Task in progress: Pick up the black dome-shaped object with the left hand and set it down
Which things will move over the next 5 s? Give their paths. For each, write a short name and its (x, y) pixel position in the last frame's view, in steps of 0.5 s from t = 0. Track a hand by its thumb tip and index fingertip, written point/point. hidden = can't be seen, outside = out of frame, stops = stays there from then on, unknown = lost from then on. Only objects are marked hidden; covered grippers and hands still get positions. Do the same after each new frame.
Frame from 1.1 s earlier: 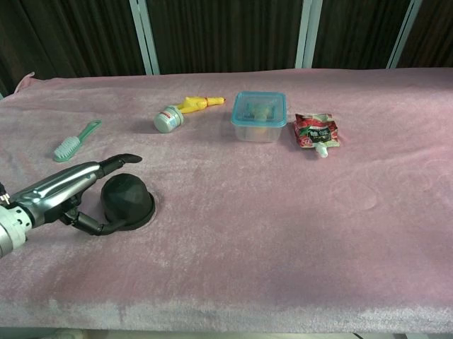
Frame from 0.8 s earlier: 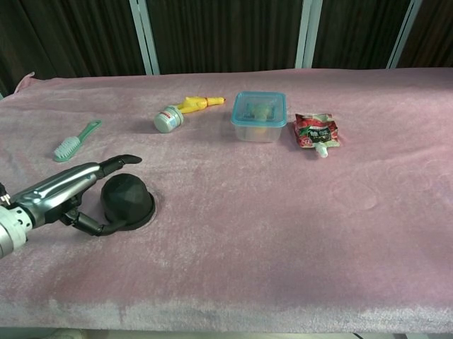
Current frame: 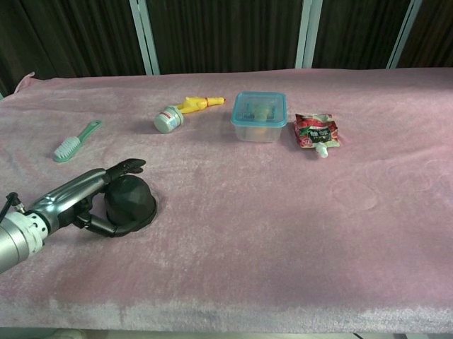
black dome-shaped dice cup: (130, 201) (130, 200) (106, 151) (96, 141) (103, 149) (75, 135) (73, 144) (103, 175) (114, 199) (114, 205) (113, 200)
black round dice tray: (132, 210) (133, 210) (112, 162) (101, 152) (110, 160) (80, 143) (76, 150) (107, 183) (117, 208) stops
left robot hand: (137, 223)/(145, 162) (135, 221)/(149, 166) (115, 176)/(130, 117) (104, 165)/(121, 113) (110, 169)/(126, 124) (85, 156)/(98, 112) (84, 166)/(95, 121) (112, 195)/(122, 150) (121, 220)/(134, 176) (117, 229)/(133, 169) (109, 224)/(129, 160)

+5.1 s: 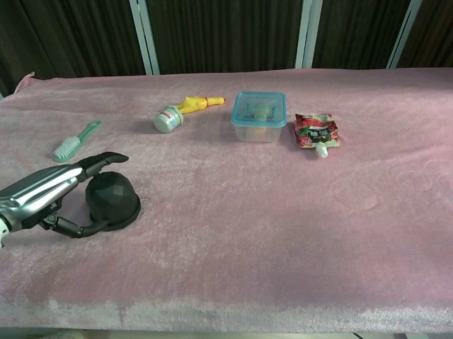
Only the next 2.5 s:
black dome-shaped dice cup: (113, 199) (113, 200) (115, 200) (92, 191) (64, 180) (64, 201)
left robot hand: (107, 222)/(128, 158) (107, 221)/(131, 165) (110, 219)/(132, 175) (89, 211)/(111, 168) (61, 201)/(84, 157) (54, 215)/(81, 160)

